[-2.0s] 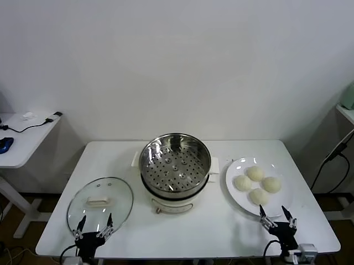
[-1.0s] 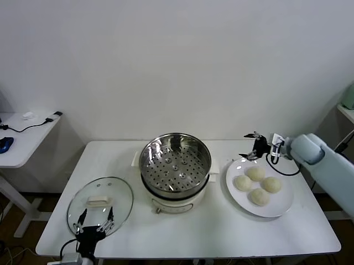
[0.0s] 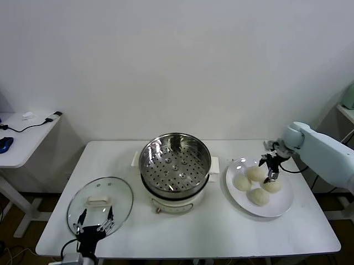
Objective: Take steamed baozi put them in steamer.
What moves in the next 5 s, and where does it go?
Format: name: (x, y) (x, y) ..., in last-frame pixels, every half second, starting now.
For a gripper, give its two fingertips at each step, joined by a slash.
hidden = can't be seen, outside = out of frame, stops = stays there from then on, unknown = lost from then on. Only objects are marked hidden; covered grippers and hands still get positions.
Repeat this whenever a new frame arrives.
white baozi: (255, 173) (255, 173) (255, 173) (256, 172) (230, 165) (204, 158) (182, 153) (177, 152) stops
robot's right gripper: (260, 165)/(263, 182) (257, 165)/(260, 181) (256, 165)/(259, 181) (256, 162)/(259, 174) (223, 126)/(230, 139) (183, 145)/(198, 154) (172, 147)/(187, 153) (169, 149)/(185, 154) (171, 134)/(190, 143) (225, 126)/(237, 143) (251, 158)/(256, 177)

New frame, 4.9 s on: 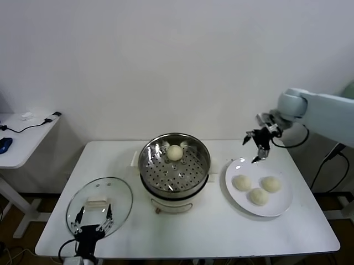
white baozi: (242, 183) (242, 183) (242, 183) (239, 173) (231, 150) (203, 138) (183, 150) (162, 162) (158, 165) stops
robot's right gripper: (249, 153)/(256, 171) (249, 169)/(252, 187) (244, 173)/(246, 190) (244, 172)/(246, 186) (235, 140)/(238, 155) (187, 132)/(189, 148) (164, 150)/(165, 166) (161, 156)/(162, 172) (163, 148)/(165, 167) (217, 140)/(223, 159) (264, 173)/(271, 193)

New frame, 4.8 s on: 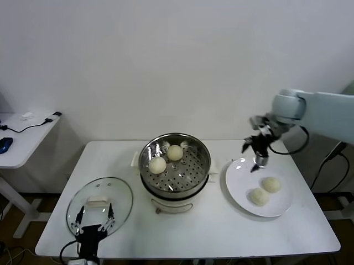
white baozi: (259, 197) (259, 197) (259, 197) (258, 189) (249, 169) (212, 160) (179, 177) (171, 183) stops
robot's right gripper: (254, 160)/(261, 179) (267, 182)/(272, 201) (263, 187)/(266, 205) (259, 188)/(261, 202) (245, 154)/(251, 168) (192, 151)/(206, 162) (168, 178)/(184, 183) (161, 179)/(180, 184) (169, 161)/(191, 168) (228, 138)/(243, 154) (263, 158)/(273, 175)

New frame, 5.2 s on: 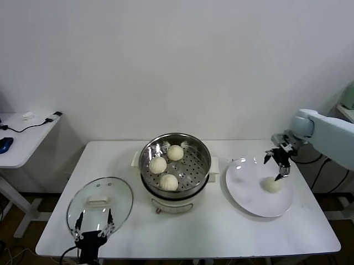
white baozi: (272, 184) (272, 184) (272, 184) (272, 178) (236, 150) (201, 152) (193, 162) stops
robot's left gripper: (82, 213)/(108, 209) (82, 213)/(109, 210) (83, 213)/(110, 210) (84, 212)/(111, 208) (86, 209)/(113, 206) (84, 208)/(111, 205) (83, 209)/(110, 206) (83, 209)/(110, 205) (82, 207)/(109, 204) (77, 203)/(104, 200) (81, 197)/(107, 195)
robot's right gripper: (268, 165)/(278, 182) (271, 173)/(278, 190) (273, 175)/(278, 191) (272, 169)/(277, 183) (235, 137)/(240, 153) (199, 143)/(201, 160) (196, 156)/(198, 172) (196, 152)/(197, 170) (191, 125)/(189, 143) (224, 96)/(209, 109) (265, 134)/(246, 139)

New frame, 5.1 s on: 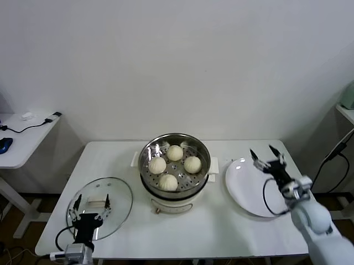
glass lid with white handle: (100, 208) (100, 208) (100, 208) (100, 208) (100, 208) (98, 208) (91, 196) (93, 176) (120, 164) (157, 160) (179, 158)
robot's left gripper: (80, 195)/(106, 195) (67, 191)/(92, 196) (83, 200)/(95, 209) (87, 195)/(94, 205) (89, 190)/(94, 199) (91, 193)/(92, 196) (83, 187)/(84, 188) (72, 156)/(73, 157) (108, 147)/(109, 149) (148, 142)/(148, 144) (169, 141)/(169, 142)
robot's right gripper: (272, 150)/(252, 153) (283, 187)/(262, 187) (285, 197)/(263, 197) (287, 201)/(265, 200) (287, 203)/(265, 202) (286, 204)/(264, 203) (287, 204)/(264, 203) (287, 200)/(265, 201) (285, 201)/(262, 202) (285, 202)/(262, 203) (288, 205)/(265, 205)

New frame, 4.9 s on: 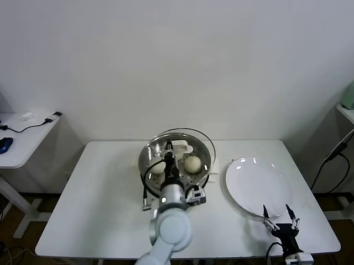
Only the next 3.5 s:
robot's left gripper: (167, 140)/(167, 142) (169, 144)/(170, 146) (167, 145)/(168, 146) (168, 146)/(168, 147) (171, 142)/(173, 152) (165, 139)/(176, 155) (114, 149)/(138, 157) (90, 177)/(114, 178)
robot's right gripper: (287, 205)/(264, 205) (289, 206)/(266, 206) (289, 207)/(266, 207) (288, 207)/(265, 207) (286, 205)/(263, 206) (283, 202)/(261, 202) (283, 195)/(260, 194) (285, 197)/(263, 194)

